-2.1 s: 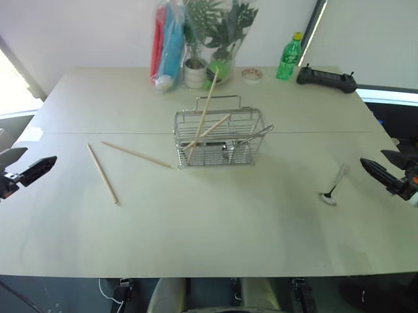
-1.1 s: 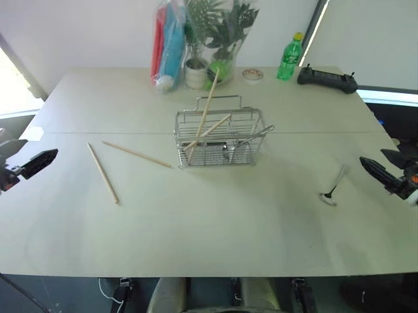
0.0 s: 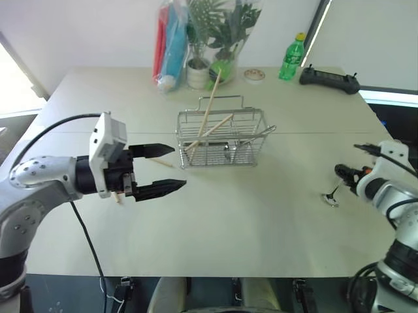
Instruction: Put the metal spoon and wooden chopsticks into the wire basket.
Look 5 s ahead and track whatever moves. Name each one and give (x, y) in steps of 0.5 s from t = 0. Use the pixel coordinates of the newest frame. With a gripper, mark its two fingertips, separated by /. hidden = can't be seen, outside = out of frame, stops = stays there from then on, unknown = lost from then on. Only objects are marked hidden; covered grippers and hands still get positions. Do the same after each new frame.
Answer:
metal spoon: (333, 186) (333, 186) (333, 186) (340, 169) (342, 104) (238, 72) (235, 105) (234, 131) (239, 132) (243, 132) (245, 132)
left gripper: (175, 149)/(187, 182) (181, 155)/(191, 190) (188, 171)/(192, 209) (191, 165)/(195, 203) (192, 156)/(197, 193) (190, 140)/(199, 175) (186, 130)/(196, 165) (176, 123)/(185, 155) (142, 130)/(142, 150) (109, 137)/(99, 145) (100, 137)/(85, 142)
right gripper: (358, 167)/(336, 168) (345, 187)/(328, 185) (339, 194)/(324, 189) (337, 179)/(333, 178) (340, 117)/(336, 118) (241, 86)/(236, 87) (251, 86)/(234, 88) (261, 90)/(235, 96) (270, 113)/(252, 132) (279, 136)/(270, 168) (279, 148)/(271, 184)

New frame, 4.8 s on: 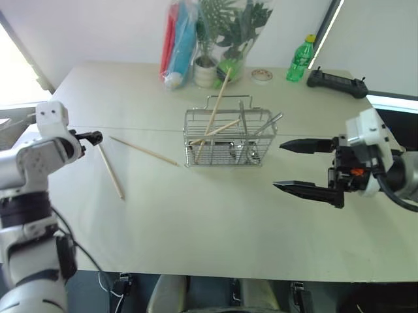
wooden chopstick: (103, 173) (103, 173) (103, 173) (107, 167) (78, 143) (120, 51) (178, 47) (207, 75) (208, 104) (207, 115) (207, 115)
left gripper: (98, 136)/(85, 140) (103, 140)/(86, 144) (108, 145)/(86, 149) (103, 147)/(99, 149) (71, 123)/(68, 124) outside (194, 1)/(192, 2) (208, 7)/(218, 10) outside (115, 120)/(95, 130) (121, 127)/(103, 137)
right gripper: (280, 147)/(273, 183) (279, 150)/(269, 185) (278, 153)/(265, 186) (281, 149)/(268, 183) (283, 150)/(269, 184) (285, 144)/(272, 177) (289, 144)/(274, 175) (293, 145)/(275, 174) (293, 145)/(275, 174) (288, 145)/(272, 175) (287, 144)/(270, 174)

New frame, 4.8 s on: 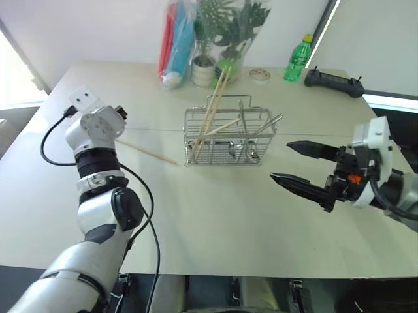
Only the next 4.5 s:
wooden chopstick: (138, 154) (138, 154) (138, 155) (134, 147) (126, 65) (155, 26) (190, 55) (203, 90) (202, 112) (202, 112)
left gripper: (119, 123)/(99, 134) (125, 132)/(108, 142) (128, 141)/(116, 148) (116, 132)/(113, 135) outside outside outside (207, 5)/(221, 8) (168, 47)/(190, 62) (123, 119)/(130, 152)
right gripper: (286, 144)/(270, 174) (289, 144)/(271, 173) (290, 143)/(271, 172) (290, 142)/(270, 171) (290, 146)/(271, 175) (289, 157)/(271, 185) (288, 159)/(270, 187) (289, 156)/(270, 184) (290, 156)/(272, 183) (293, 151)/(276, 179)

